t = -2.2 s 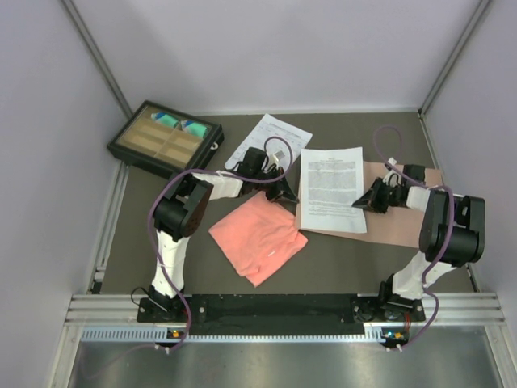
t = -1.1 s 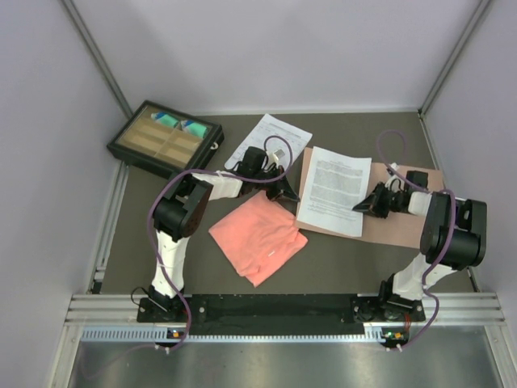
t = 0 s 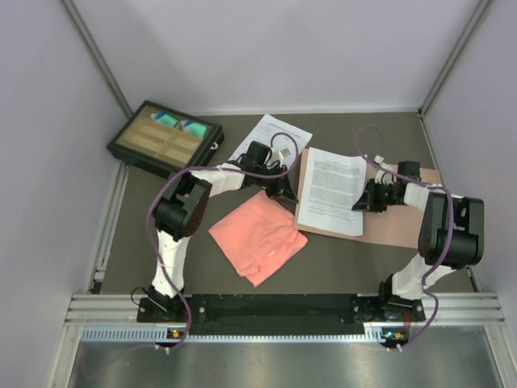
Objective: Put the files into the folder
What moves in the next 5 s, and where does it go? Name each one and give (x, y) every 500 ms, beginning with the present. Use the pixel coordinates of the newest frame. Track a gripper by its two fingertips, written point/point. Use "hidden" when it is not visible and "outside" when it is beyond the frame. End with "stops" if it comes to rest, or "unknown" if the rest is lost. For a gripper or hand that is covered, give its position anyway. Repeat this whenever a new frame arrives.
salmon pink cloth: (258, 238) (258, 238) (258, 238) (258, 238) (258, 238) (258, 238) (258, 238) (255, 238) (189, 248) (169, 248) (169, 248)
robot's left gripper: (297, 201)/(297, 201) (297, 202)/(297, 202) (297, 202)/(297, 202) (302, 200)/(302, 200) (277, 191)/(293, 189) (287, 208)/(310, 212) (286, 226)/(309, 239) (273, 225)/(296, 237) (195, 226)/(221, 221) (170, 200)/(195, 190) (276, 203)/(299, 204)
robot's right gripper: (352, 208)/(352, 208) (348, 207)/(348, 207) (349, 207)/(351, 208) (358, 194)/(382, 198) (338, 174)/(364, 175) (344, 185)/(372, 189) (349, 190)/(378, 193) (348, 192)/(376, 194) (341, 194)/(367, 196) (340, 192)/(366, 195) (357, 189)/(382, 201)

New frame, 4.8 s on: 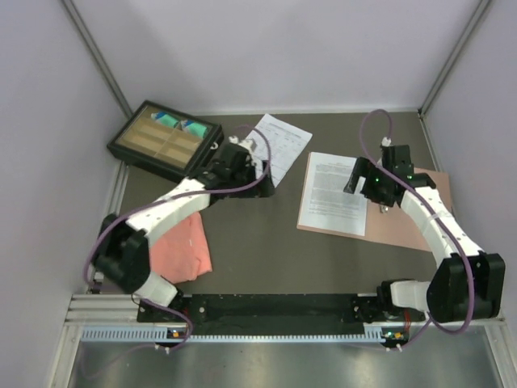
white sheet with dense text: (334, 194) (334, 194) (334, 194) (328, 199) (307, 216) (276, 233) (268, 240) (268, 240) (268, 240) (268, 239) (268, 235)
open pink folder with metal clip: (374, 201) (374, 201) (374, 201) (369, 204) (346, 215) (316, 227) (308, 233) stops
robot's left gripper: (251, 194)/(275, 192) (292, 205)/(313, 206) (280, 217)/(301, 220) (279, 208)/(300, 212) (276, 203)/(298, 207) (271, 207)/(293, 211) (287, 213)/(300, 212) (305, 214)/(313, 212) (308, 217)/(313, 216) stops
robot's right gripper: (346, 190)/(372, 199) (372, 192)/(391, 200) (382, 194)/(388, 195) (381, 197)/(381, 197) (357, 210)/(357, 210) (310, 221)/(316, 221) (323, 227)/(338, 230) (327, 234)/(333, 236) (322, 235)/(327, 237) (322, 238)/(325, 239) (318, 239)/(320, 240)

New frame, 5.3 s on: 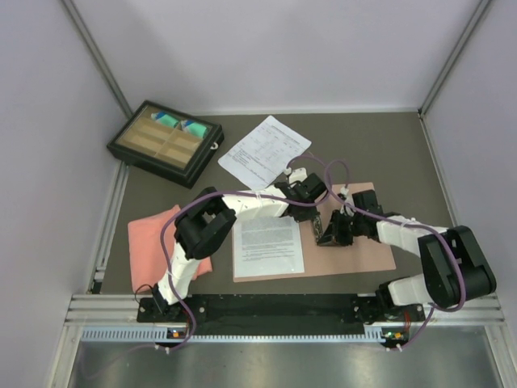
white sheet with dense text: (267, 232) (267, 232) (267, 230) (263, 229) (259, 225) (258, 229) (260, 232) (261, 233) (262, 234) (261, 233) (257, 229)
robot's right gripper: (318, 242)/(319, 243) (316, 239)/(318, 240) (316, 238)/(316, 238) (314, 238)/(314, 238) (308, 240)/(308, 240) (313, 236)/(313, 236) (309, 234)/(313, 235) (311, 241)/(314, 242) (311, 242)/(312, 242) stops

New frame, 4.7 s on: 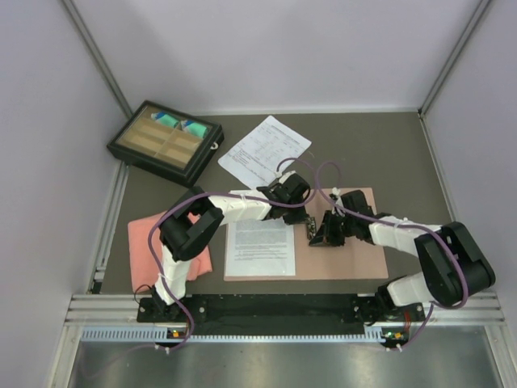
white sheet with dense text: (260, 233) (255, 226) (252, 227) (254, 234) (247, 236) (247, 236) (248, 238) (247, 237) (247, 232) (249, 240) (250, 242)
open pink folder with metal clip: (303, 233) (297, 232) (296, 232) (295, 233) (289, 234) (288, 234) (289, 234) (289, 234) (288, 237) stops
robot's left gripper: (307, 221)/(307, 221) (303, 220)/(303, 220) (301, 221)/(301, 221) (299, 221)/(299, 221) (292, 221)/(292, 221) (293, 222)/(293, 222) (293, 223)/(293, 223) (292, 221)/(292, 221) (293, 224)/(293, 224) stops
robot's right gripper: (312, 243)/(312, 243) (305, 244)/(305, 244) (303, 242)/(303, 242) (307, 243)/(307, 243) (297, 239)/(301, 240) (297, 242)/(298, 242) (299, 242)/(299, 242) (296, 241)/(296, 241) (305, 239)/(305, 239) (298, 241)/(302, 242) (299, 245)/(300, 245)

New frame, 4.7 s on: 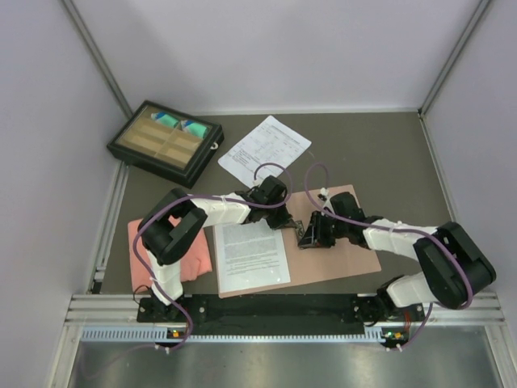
white sheet with dense text: (250, 243) (250, 241) (248, 237) (246, 233) (246, 238) (246, 234) (245, 228) (246, 230) (242, 228) (237, 226) (235, 226)
open pink folder with metal clip: (291, 238) (291, 237) (290, 234) (287, 233) (287, 234) (287, 235) (286, 236) (287, 236) (283, 233) (278, 229) (276, 227)
robot's left gripper: (294, 225)/(294, 225) (294, 225)/(294, 225) (294, 223)/(294, 223) (290, 221)/(290, 221) (291, 223)/(291, 223) (290, 222)/(290, 222) (290, 223)/(290, 223) (288, 219)/(298, 216) (249, 181)/(268, 176) (241, 206)/(260, 201) (251, 214)/(268, 209)
robot's right gripper: (299, 244)/(303, 245) (299, 245)/(299, 245) (299, 245)/(299, 245) (294, 242)/(294, 242) (298, 243)/(298, 243) (297, 241)/(297, 241) (307, 241)/(307, 241) (293, 238)/(306, 239) (271, 232)/(290, 236) (256, 210)/(275, 213) (255, 202)/(273, 202)

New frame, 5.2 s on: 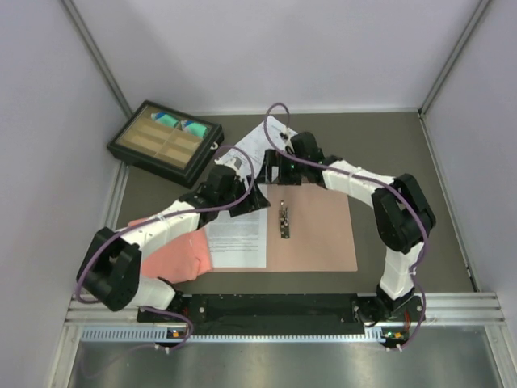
white form sheet with table: (265, 152) (265, 152) (266, 151) (269, 150) (272, 150) (291, 139) (315, 123) (328, 136) (327, 177) (326, 219) (323, 226)
robot's left gripper: (253, 209)/(269, 204) (267, 155)/(281, 149) (268, 156)/(279, 149) (271, 156)/(281, 148) (275, 156)/(284, 148) (278, 158)/(288, 150) (281, 126)/(297, 121) (237, 176)/(257, 174) (240, 186)/(260, 183) (252, 198)/(270, 193) (255, 208)/(272, 202)
robot's right gripper: (257, 181)/(277, 182) (297, 139)/(317, 148) (292, 134)/(311, 142) (285, 136)/(301, 146) (283, 141)/(294, 152) (290, 139)/(290, 139) (310, 107)/(310, 107) (303, 158)/(303, 158) (326, 200)/(326, 200) (342, 208)/(342, 208) (340, 201)/(340, 201)

